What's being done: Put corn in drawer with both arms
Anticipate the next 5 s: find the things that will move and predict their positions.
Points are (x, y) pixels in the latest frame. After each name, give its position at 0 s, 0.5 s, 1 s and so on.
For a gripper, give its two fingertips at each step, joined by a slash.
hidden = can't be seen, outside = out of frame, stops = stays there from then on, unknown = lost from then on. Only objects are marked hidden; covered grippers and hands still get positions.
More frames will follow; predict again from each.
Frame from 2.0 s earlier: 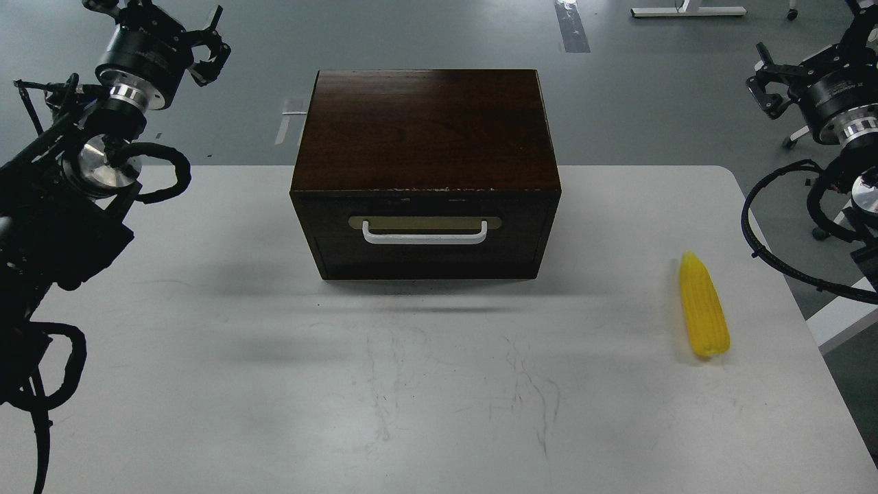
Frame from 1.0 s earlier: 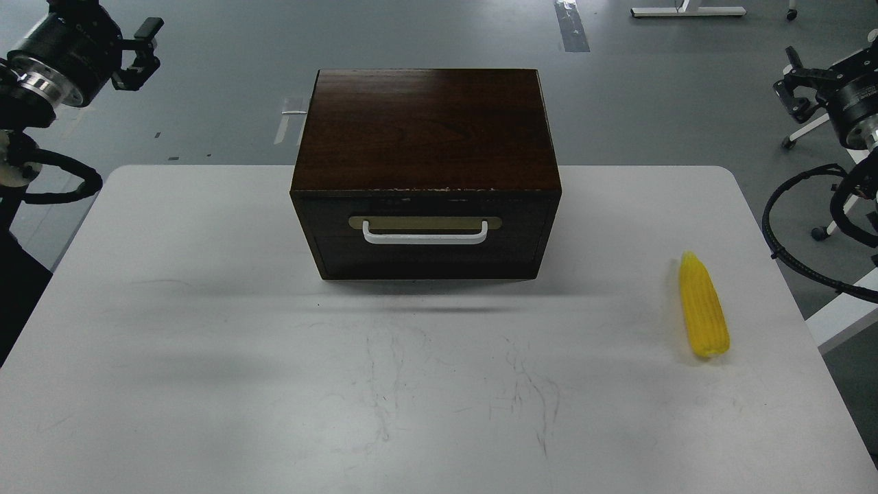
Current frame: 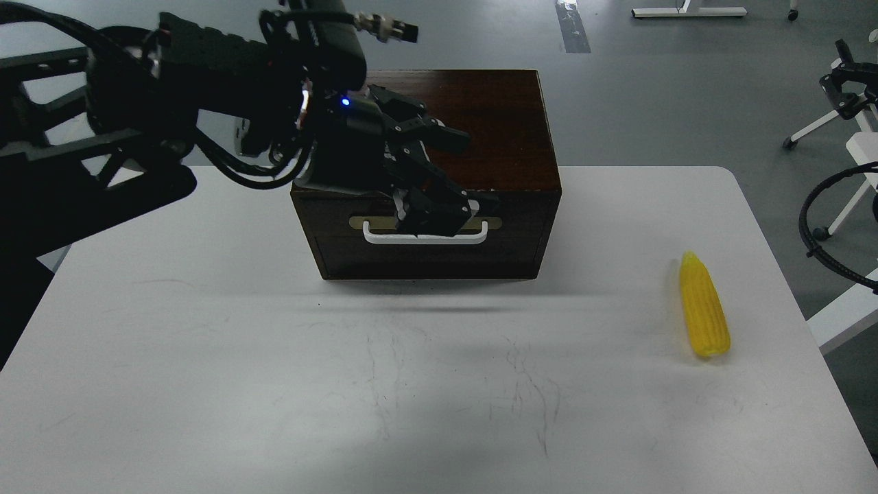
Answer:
robot's left gripper: (497, 212)/(474, 154) (510, 273)/(500, 216) (463, 283)/(453, 232) (446, 286)/(438, 235) (426, 273)/(416, 223) (415, 281)/(405, 232) (415, 288)/(408, 238) (415, 292)/(408, 242) (419, 303)/(415, 250) (420, 313)/(416, 259) (417, 318)/(414, 262)
robot's right gripper: outside/(847, 41) outside/(849, 48) outside/(854, 53) outside/(859, 54) outside/(856, 56) outside/(857, 61) outside/(857, 64) outside/(856, 65) outside/(875, 65) stops

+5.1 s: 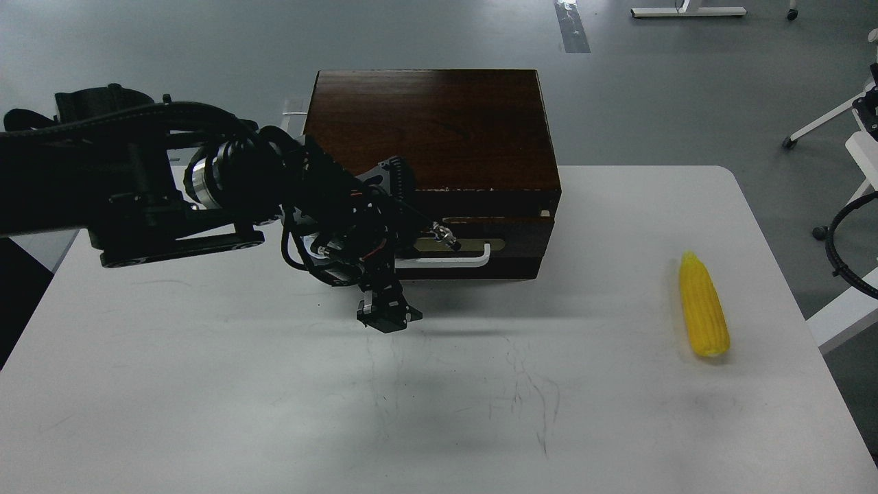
robot's left gripper: (417, 322)/(415, 266) (419, 338)/(420, 279) (424, 349)/(425, 288) (429, 342)/(430, 280) (423, 331)/(422, 272) (418, 334)/(415, 276) (420, 343)/(419, 284) (424, 348)/(424, 288) (424, 345)/(425, 284) (426, 339)/(425, 278) (468, 282)/(456, 214)

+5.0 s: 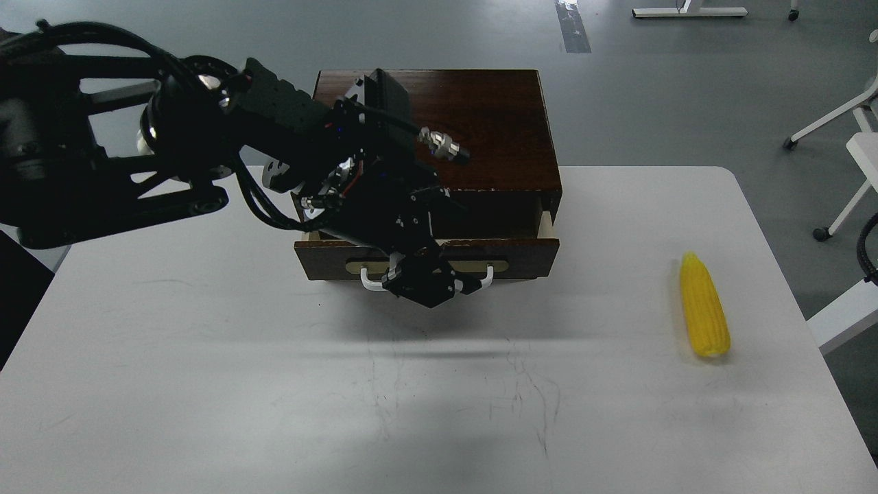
yellow corn cob: (704, 307) (704, 307) (704, 307) (704, 307) (704, 307) (706, 306) (712, 287) (703, 183) (678, 91) (525, 104) (438, 191)
robot's left gripper: (471, 276)/(458, 208) outside outside outside outside outside outside outside outside outside outside
robot's right gripper: outside outside outside/(863, 43) (733, 129)/(775, 161) (711, 225)/(763, 241) (694, 293)/(746, 299) (692, 306)/(724, 309) (707, 268)/(707, 268) (682, 86)/(682, 86) (550, 121)/(550, 121) (471, 201)/(471, 201)

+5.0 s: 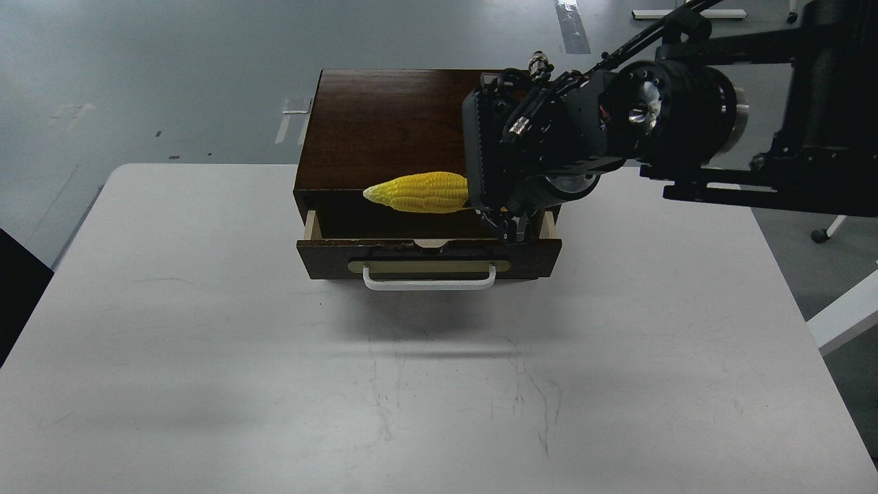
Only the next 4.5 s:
robot's right gripper: (471, 201)/(471, 201) (476, 223)/(475, 197) (478, 228)/(477, 191) (480, 237)/(478, 179) (473, 231)/(474, 160) (443, 94)/(488, 42) outside outside outside unknown

